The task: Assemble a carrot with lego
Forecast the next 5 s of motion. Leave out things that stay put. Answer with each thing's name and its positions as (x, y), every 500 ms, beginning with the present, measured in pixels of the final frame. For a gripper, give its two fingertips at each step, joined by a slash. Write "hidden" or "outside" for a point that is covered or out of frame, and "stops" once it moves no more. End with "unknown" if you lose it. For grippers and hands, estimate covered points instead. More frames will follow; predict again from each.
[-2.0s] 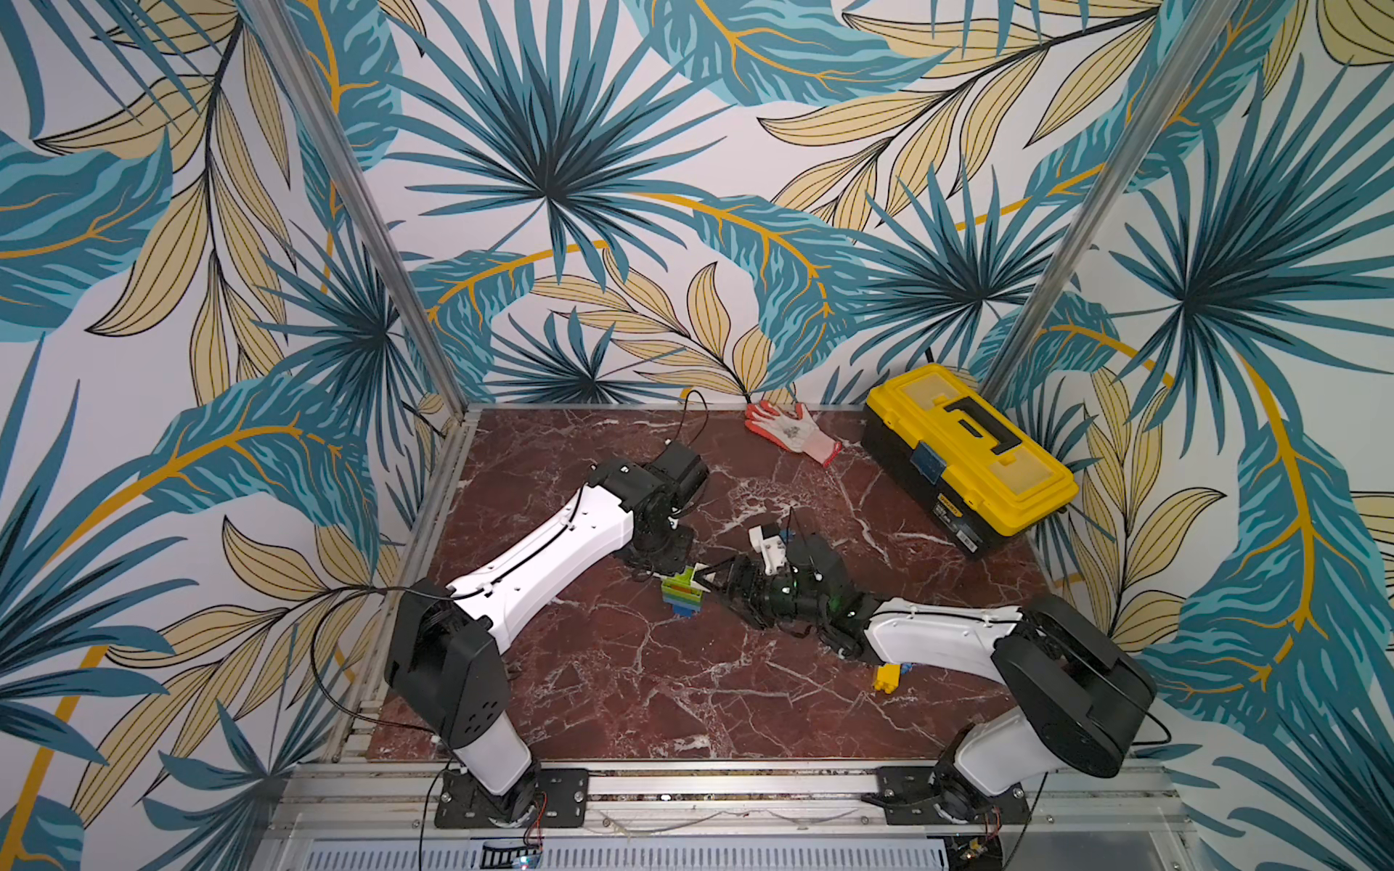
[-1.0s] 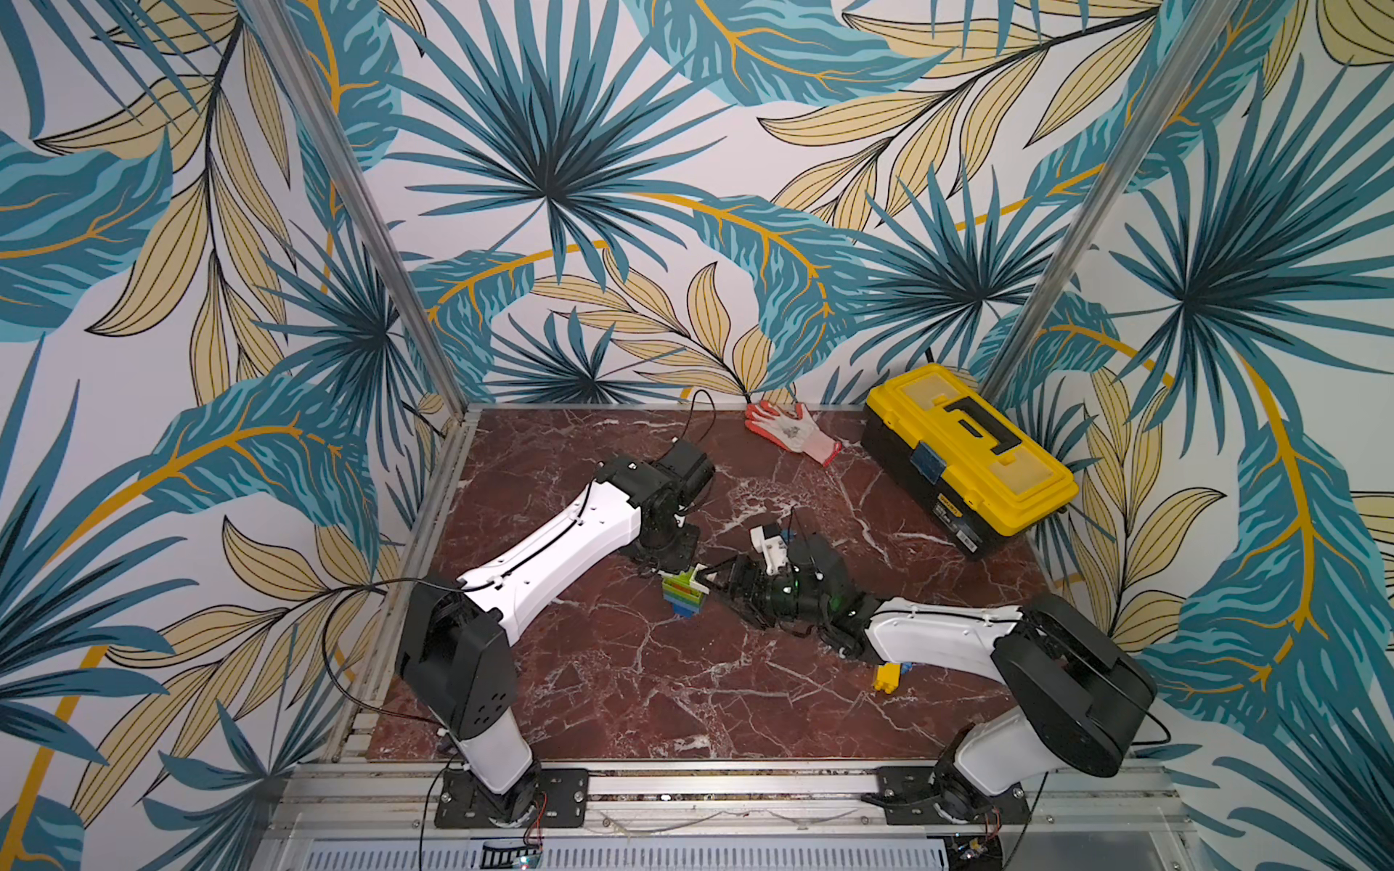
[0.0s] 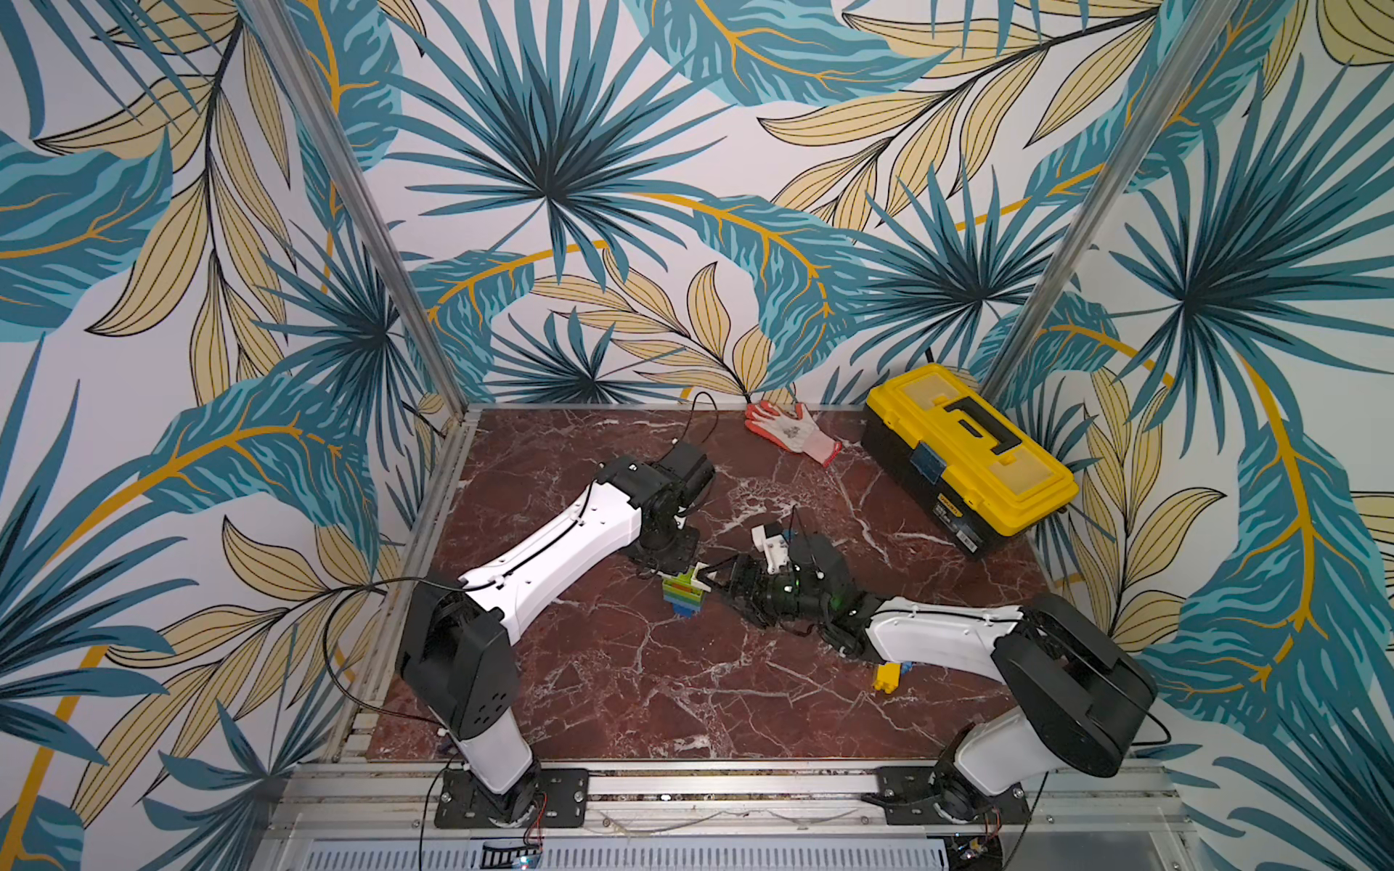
robot's left gripper: (657, 564)/(674, 569) (654, 563)/(676, 570) (644, 569)/(677, 580) (633, 553)/(683, 570) (570, 509)/(636, 514) (517, 515)/(583, 505) stops
robot's right gripper: (699, 575)/(719, 596) (698, 574)/(718, 595) (698, 568)/(719, 588) (708, 564)/(734, 582) (704, 649)/(750, 627) (677, 658)/(725, 629) (652, 618)/(703, 592) (657, 605)/(706, 582) (680, 610)/(724, 581) (668, 615)/(705, 579) (674, 598)/(703, 566)

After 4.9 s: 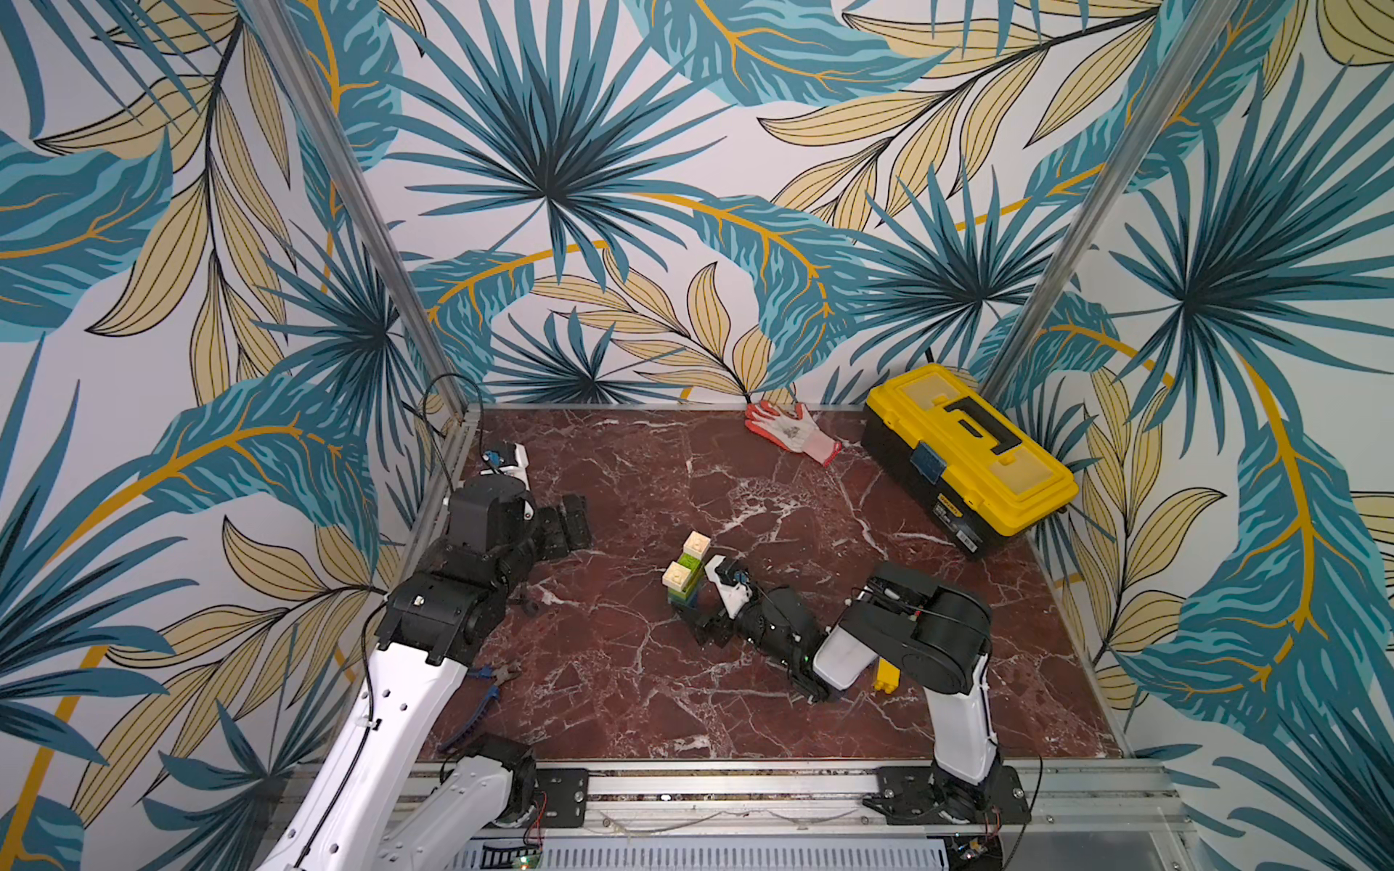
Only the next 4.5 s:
green, blue and white lego stack: (686, 573) (684, 573) (701, 549) (727, 579) (754, 610) stops
robot's left gripper: (517, 512)/(582, 501) (515, 512)/(580, 500) (519, 512)/(582, 499) (534, 513)/(595, 502) (536, 513)/(597, 502) (542, 513)/(601, 503) (537, 513)/(596, 501) (504, 521)/(566, 502) (496, 539)/(555, 530) (511, 529)/(566, 525)
robot's right gripper: (674, 602)/(706, 568) (673, 601)/(694, 575) (690, 579)/(715, 554) (732, 606)/(761, 584) (751, 629)/(779, 609) (749, 628)/(777, 608) (744, 635)/(786, 605) (821, 561)/(880, 536) (882, 536)/(941, 537) (889, 517)/(944, 524)

